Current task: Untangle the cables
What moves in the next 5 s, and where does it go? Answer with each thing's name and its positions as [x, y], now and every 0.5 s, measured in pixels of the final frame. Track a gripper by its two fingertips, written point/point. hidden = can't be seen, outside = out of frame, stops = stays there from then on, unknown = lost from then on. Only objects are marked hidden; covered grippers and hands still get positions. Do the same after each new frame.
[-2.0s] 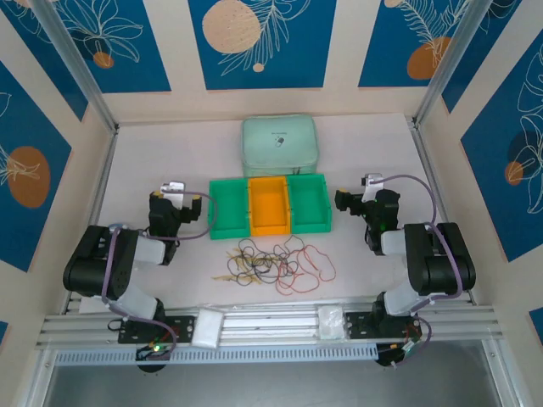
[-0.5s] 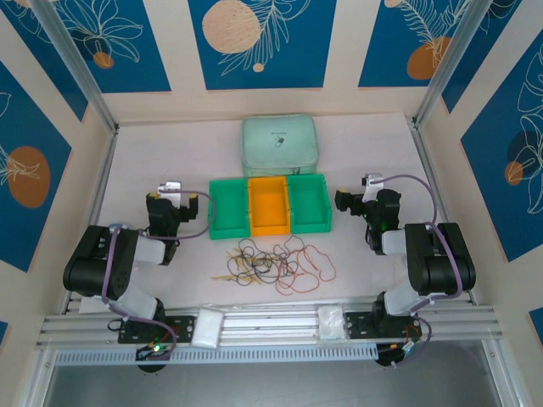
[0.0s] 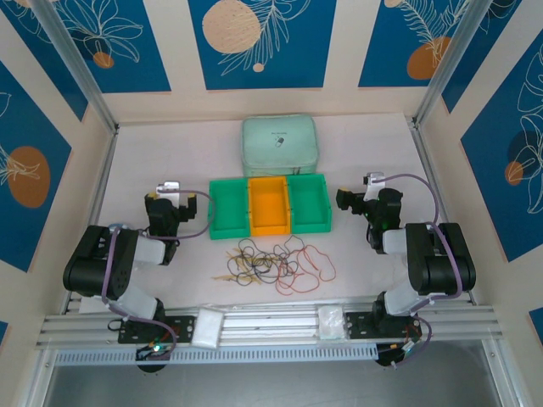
long red cable: [307, 269] [307, 269] [307, 269] [307, 269] [307, 269] [307, 269] [305, 267] [285, 231] [272, 198] [292, 205] [297, 217]
short red cable: [289, 270] [289, 270] [289, 270] [289, 270] [289, 270] [289, 270] [289, 269] [282, 250] [268, 228] [291, 243] [291, 256]
robot's left gripper: [157, 194]/[187, 194] [157, 195]/[181, 194] [158, 147]/[183, 150] [204, 189]/[225, 196] [206, 195]/[227, 200] [205, 197]/[225, 202] [204, 198]/[225, 203] [206, 199]/[226, 204] [206, 199]/[227, 204] [226, 211]/[242, 218] [256, 235]/[269, 245]
robot's right gripper: [344, 189]/[370, 188] [348, 178]/[373, 177] [331, 190]/[350, 188] [305, 225]/[318, 221] [306, 250]/[319, 246] [304, 253]/[312, 251] [303, 245]/[303, 245] [287, 198]/[287, 198] [286, 167]/[286, 167] [302, 165]/[302, 164] [304, 189]/[304, 189]

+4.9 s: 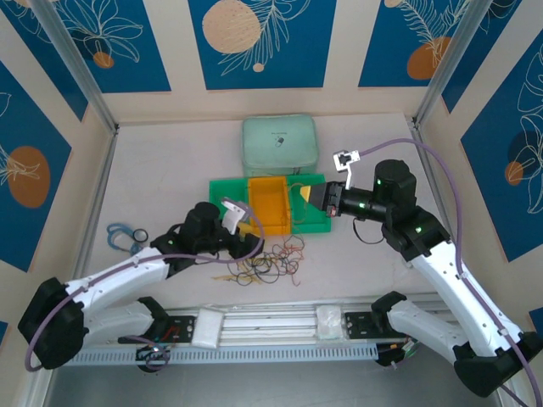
long red cable: [297, 219] [297, 212] [300, 209] [300, 208] [300, 207] [300, 206] [320, 199] [341, 193] [362, 194] [376, 198] [377, 201]
short red cable: [291, 257] [290, 251] [292, 253] [292, 251] [292, 249] [292, 248] [272, 233] [252, 219] [231, 212] [221, 211] [229, 209]
robot's left gripper: [253, 230]/[266, 240] [260, 242]/[273, 250] [269, 238]/[278, 244] [273, 239]/[282, 245] [273, 239]/[281, 245] [283, 245]/[283, 245] [274, 243]/[274, 243] [248, 219]/[248, 220] [212, 210]/[212, 210] [186, 205]/[186, 205] [201, 200]/[201, 200]
robot's right gripper: [303, 189]/[303, 189] [308, 183]/[308, 183] [312, 177]/[312, 177] [312, 176]/[313, 176] [312, 177]/[312, 177] [312, 174]/[312, 174] [338, 171]/[338, 171] [392, 176]/[393, 176] [415, 182]/[416, 182] [419, 184]/[420, 184] [414, 184]/[414, 184]

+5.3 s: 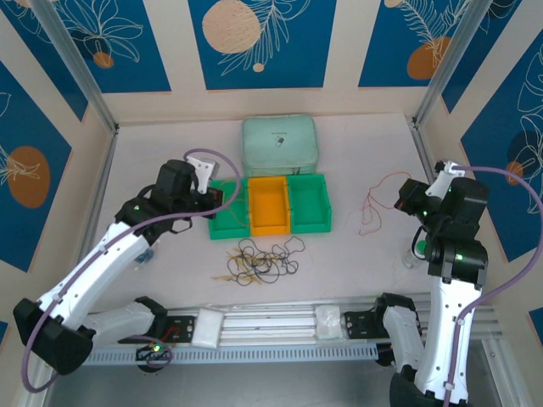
long red cable: [378, 202] [379, 204] [380, 207] [375, 205] [346, 203] [309, 194] [285, 189] [280, 195] [275, 202] [272, 206] [272, 208]
short red cable: [234, 209] [251, 206] [268, 204] [271, 208] stops
robot's left gripper: [220, 194]/[220, 194] [245, 189]/[245, 189] [256, 194]/[256, 195] [258, 192]/[263, 194] [237, 180]/[246, 183] [207, 185]/[220, 187] [202, 191]/[217, 193] [197, 194]/[215, 198] [198, 198]/[215, 201] stops
robot's right gripper: [409, 182]/[409, 183] [404, 181]/[404, 181] [400, 181]/[400, 181] [398, 181]/[398, 181] [371, 177]/[371, 177] [321, 166]/[321, 166] [293, 151]/[293, 151] [277, 145]/[278, 145] [274, 158]/[275, 158] [273, 186]/[273, 186] [281, 184]/[282, 183]

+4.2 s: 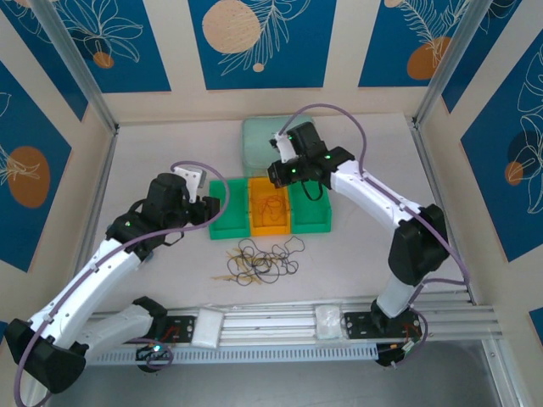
robot's left gripper: [199, 198]/[215, 201] [199, 198]/[216, 201] [201, 202]/[217, 205] [201, 205]/[217, 209] [203, 209]/[218, 213] stops
robot's right gripper: [272, 175]/[272, 175] [278, 187]/[279, 187] [276, 185]/[276, 185] [266, 197]/[271, 195] [277, 186]/[283, 184] [287, 207]/[292, 205] [286, 208]/[291, 206] [287, 209]/[292, 207] [288, 210]/[292, 208] [286, 211]/[289, 210] [284, 211]/[285, 211]

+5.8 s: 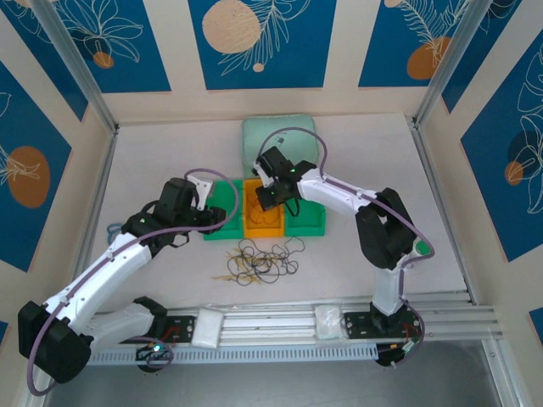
coiled black cable: [254, 265] [254, 265] [254, 265] [254, 265] [254, 265] [254, 265] [254, 265] [256, 255] [259, 237] [262, 220] [274, 197]
robot's left gripper: [206, 209]/[221, 214] [211, 214]/[224, 218] [228, 239]/[234, 241] [211, 234]/[223, 235] [207, 227]/[219, 226] [208, 227]/[220, 227] [207, 227]/[221, 227] [207, 226]/[221, 226] [214, 223]/[226, 225] [223, 217]/[233, 219] [247, 227]/[255, 232]
robot's right gripper: [266, 201]/[266, 200] [269, 191]/[275, 189] [292, 223]/[298, 221] [259, 276]/[263, 271] [258, 255]/[264, 250] [272, 275]/[278, 268] [270, 277]/[275, 269] [268, 274]/[271, 270] [266, 244]/[266, 244] [268, 206]/[269, 206] [283, 188]/[284, 187]

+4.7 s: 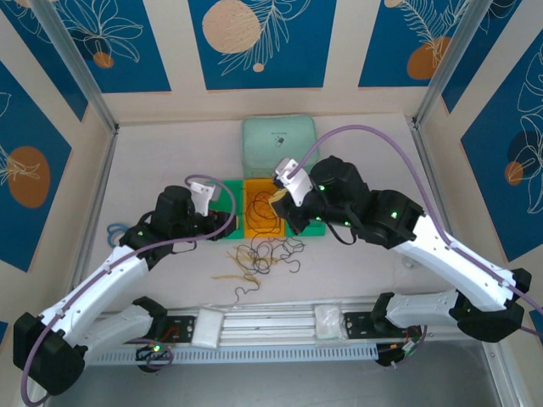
coiled black cable: [263, 213] [282, 187] [299, 180] [307, 183] [306, 195] [303, 207] hidden [302, 207] stops
robot's left gripper: [228, 217]/[238, 219] [256, 233]/[264, 238] [252, 230]/[262, 236] [241, 228]/[252, 235] [241, 228]/[252, 236] [241, 229]/[252, 236] [239, 230]/[250, 236] [237, 249]/[244, 252] [232, 245]/[240, 248] stops
robot's right gripper: [273, 199]/[273, 199] [285, 186]/[285, 186] [303, 173]/[303, 173] [312, 171]/[312, 171] [305, 183]/[305, 183] [302, 192]/[308, 192] [289, 230]/[295, 228] [282, 263]/[287, 260] [279, 276]/[286, 273] [282, 278]/[288, 275] [281, 274]/[281, 274]

